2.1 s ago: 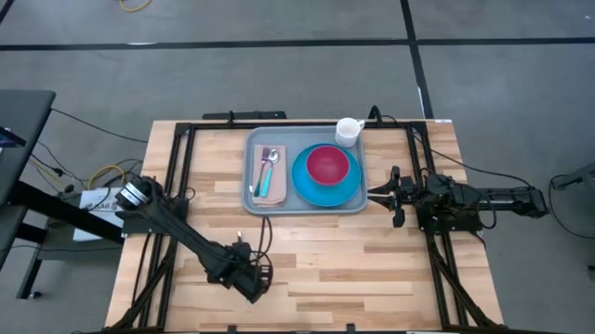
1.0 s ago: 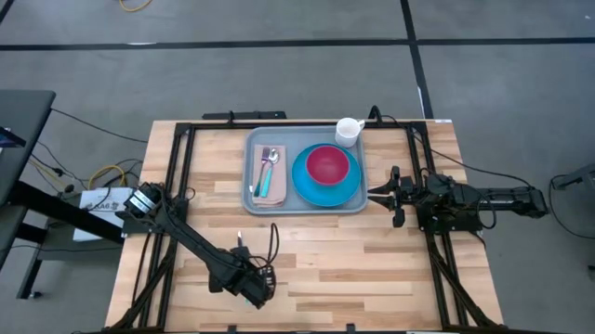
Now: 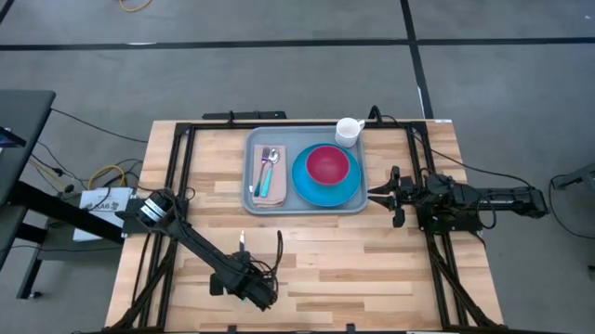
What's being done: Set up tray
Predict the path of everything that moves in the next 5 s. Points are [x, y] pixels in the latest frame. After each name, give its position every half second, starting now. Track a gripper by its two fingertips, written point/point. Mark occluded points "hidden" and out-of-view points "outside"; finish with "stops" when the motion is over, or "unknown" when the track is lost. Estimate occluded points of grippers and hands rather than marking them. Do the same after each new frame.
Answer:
table knife: [241, 256] [242, 256] [246, 255] [258, 225] [270, 187] [279, 159] [279, 170] [279, 175] stops
robot's left gripper: [241, 287]/[248, 287] [245, 288]/[249, 288] [248, 282]/[249, 282] [257, 254]/[258, 255] [265, 209]/[266, 210] [273, 179]/[274, 180] [275, 182]/[276, 182] [276, 184]/[277, 184] [275, 185]/[283, 186] [285, 169]/[293, 173] [263, 165]/[271, 173]

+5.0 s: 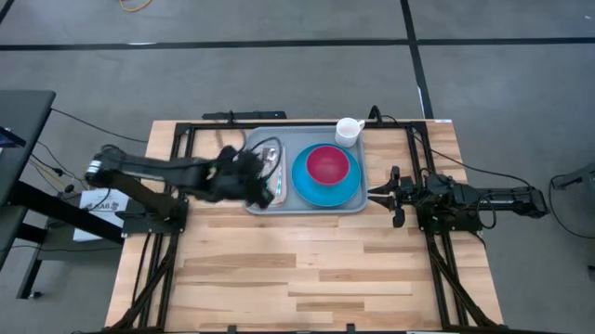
robot's left gripper: [263, 165]/[271, 173] [248, 197]/[250, 208] [229, 210]/[226, 222] [218, 221]/[213, 233] [225, 228]/[219, 239] [225, 228]/[220, 239] [225, 227]/[220, 239] [226, 226]/[221, 237] [229, 212]/[226, 223] stops

